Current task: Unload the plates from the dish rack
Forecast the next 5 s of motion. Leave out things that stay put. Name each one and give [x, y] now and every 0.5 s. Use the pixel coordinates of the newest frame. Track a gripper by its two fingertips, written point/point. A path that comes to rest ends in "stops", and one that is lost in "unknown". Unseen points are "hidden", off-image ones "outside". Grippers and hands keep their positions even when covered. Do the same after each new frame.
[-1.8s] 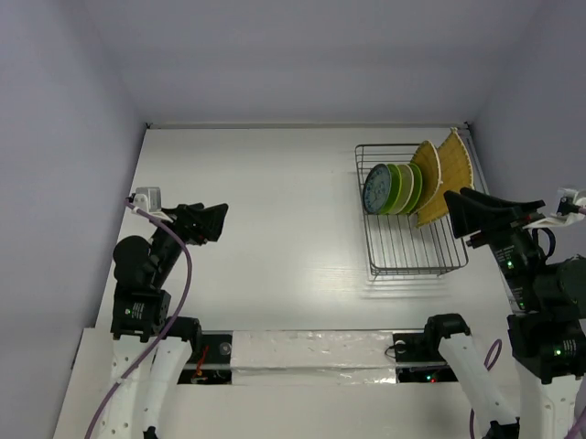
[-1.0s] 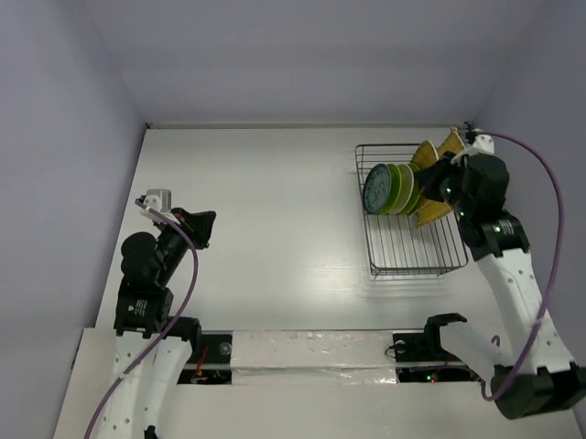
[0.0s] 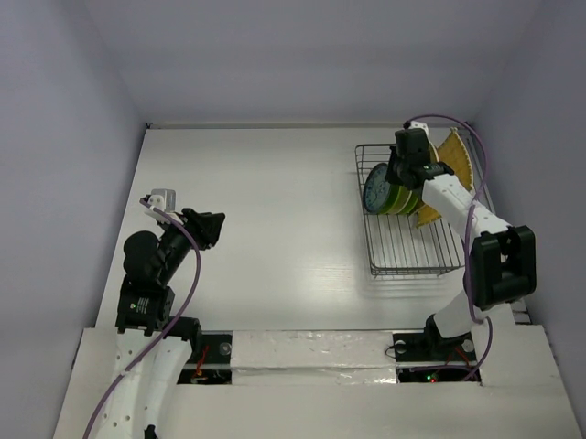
blue patterned plate: [377, 187] [322, 189] [266, 191] [239, 203] [235, 215] stops
green plate: [387, 188] [387, 188] [387, 188] [387, 188] [387, 188] [386, 188] [385, 188] [381, 167] [299, 188] [245, 212] [240, 214]
right gripper: [385, 178]/[390, 181] [335, 179]/[339, 183] [286, 181]/[289, 185] [258, 188]/[267, 192] [274, 195]/[288, 198] [331, 193]/[342, 196] [388, 190]/[396, 194] [388, 178]/[392, 182] [313, 192]/[317, 196] [283, 198]/[288, 202] [314, 185]/[321, 190]

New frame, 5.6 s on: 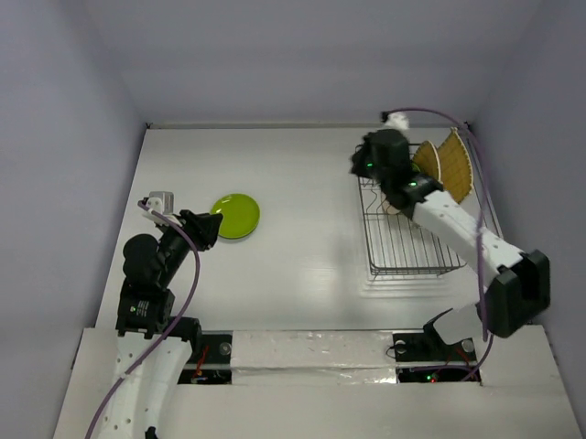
cream plate with black patch: [397, 189] [397, 189] [397, 189] [408, 175] [350, 158] [258, 213] [245, 214] [238, 216] stops
right gripper: [351, 170]/[361, 175] [387, 182]/[395, 186] [400, 187]/[406, 189] [412, 179]/[417, 182] [369, 163]/[371, 170] [274, 207]/[280, 211] [259, 206]/[272, 210] [326, 189]/[338, 192] [389, 188]/[398, 192] [400, 186]/[409, 190] [402, 185]/[407, 188]

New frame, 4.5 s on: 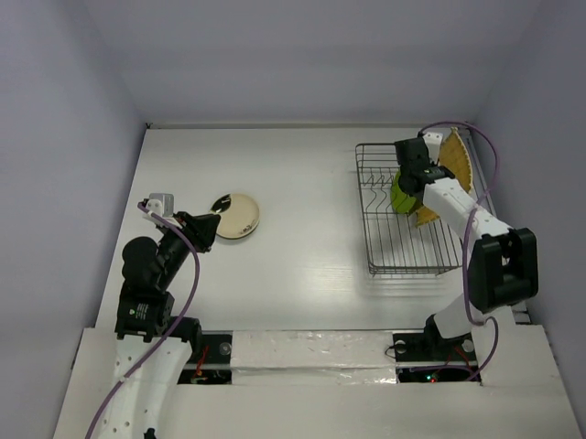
green plate: [407, 188] [408, 187] [383, 159] [335, 172] [281, 195] [237, 214] stops
square bamboo plate: [445, 178] [445, 178] [445, 178] [445, 178] [445, 178] [445, 178] [445, 178] [445, 178] [443, 179] [445, 195] [443, 193]
wire dish rack: [409, 209] [409, 209] [409, 209] [409, 209] [409, 209] [409, 209] [409, 209] [409, 208] [408, 208] [410, 221] [404, 217]
right gripper: [400, 186]/[409, 190] [402, 185]/[407, 187] [394, 173]/[398, 177] [349, 181]/[356, 185] [295, 195]/[306, 199] [272, 203]/[285, 207] [365, 191]/[377, 196] [419, 182]/[434, 188] [424, 180]/[432, 184] [431, 182]/[436, 184] [434, 174]/[439, 177]

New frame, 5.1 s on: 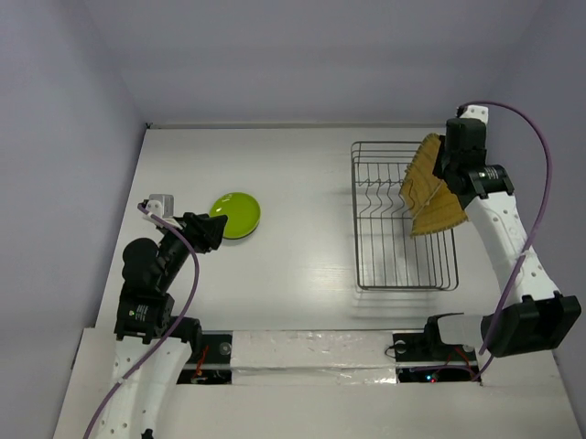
rounded bamboo plate: [422, 175] [419, 183] [422, 186] [416, 189] [408, 192] [408, 192] [408, 194] [401, 194] [411, 186] [393, 182] [315, 202]
square bamboo plate: [442, 192] [440, 192] [443, 194] [436, 195] [427, 197] [425, 197] [424, 200] [421, 201] [422, 200] stops
wire dish rack: [403, 215] [403, 219] [404, 221] [396, 220] [386, 219] [386, 219] [383, 219] [380, 226] [379, 223] stops
right gripper: [434, 172]/[439, 175] [418, 203]/[424, 206] [404, 215]/[412, 221] [394, 202]/[406, 207] [388, 180]/[404, 186] [395, 169]/[413, 173] [410, 173]/[421, 176] [393, 185]/[400, 189] [396, 186]/[403, 190] [386, 180]/[392, 185] [321, 181]/[327, 187]

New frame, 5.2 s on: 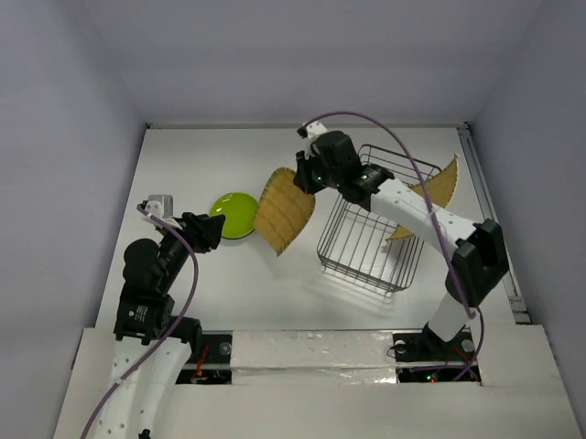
rounded bamboo plate: [284, 209] [300, 233] [314, 230] [305, 237] [290, 248] stops
square bamboo plate: [427, 199] [429, 198] [435, 197] [436, 197] [436, 197] [436, 197] [436, 197] [436, 197] [435, 192] [437, 171] [413, 147]
wire dish rack: [378, 219] [381, 219] [391, 219] [393, 219] [393, 219] [393, 219] [393, 219] [393, 219] [391, 216] [395, 205] [398, 198]
right gripper: [295, 181]/[301, 187] [311, 204]/[319, 210] [325, 202]/[332, 208] [317, 208]/[326, 212] [305, 218]/[316, 219] [316, 193]/[327, 202] [386, 180]/[395, 196] [438, 201]/[450, 211] [439, 204]/[446, 211] [442, 182]/[446, 186] [428, 156]/[432, 161]

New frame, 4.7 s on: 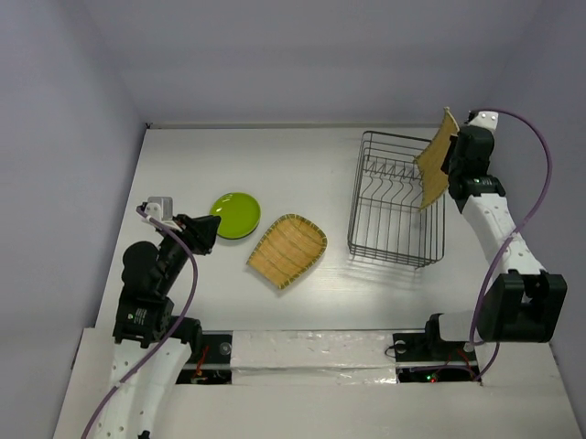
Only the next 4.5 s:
square bamboo plate: [439, 160] [395, 138] [332, 172] [278, 242] [281, 243] [284, 256] stops
left gripper: [221, 217]/[211, 216] [220, 216]/[210, 215] [218, 216]/[209, 215] [217, 216]/[208, 215] [217, 216]/[208, 215] [217, 216]/[208, 215] [218, 216]/[208, 215] [218, 216]/[208, 215] [222, 215]/[201, 214] [227, 215]/[194, 213]
right gripper: [442, 167]/[447, 171] [418, 149]/[422, 154] [365, 176]/[369, 181] [309, 232]/[313, 235] [311, 234]/[316, 238] [310, 237]/[323, 245] [303, 220]/[323, 232] [304, 209]/[317, 221] [377, 197]/[383, 204] [446, 187]/[451, 187]

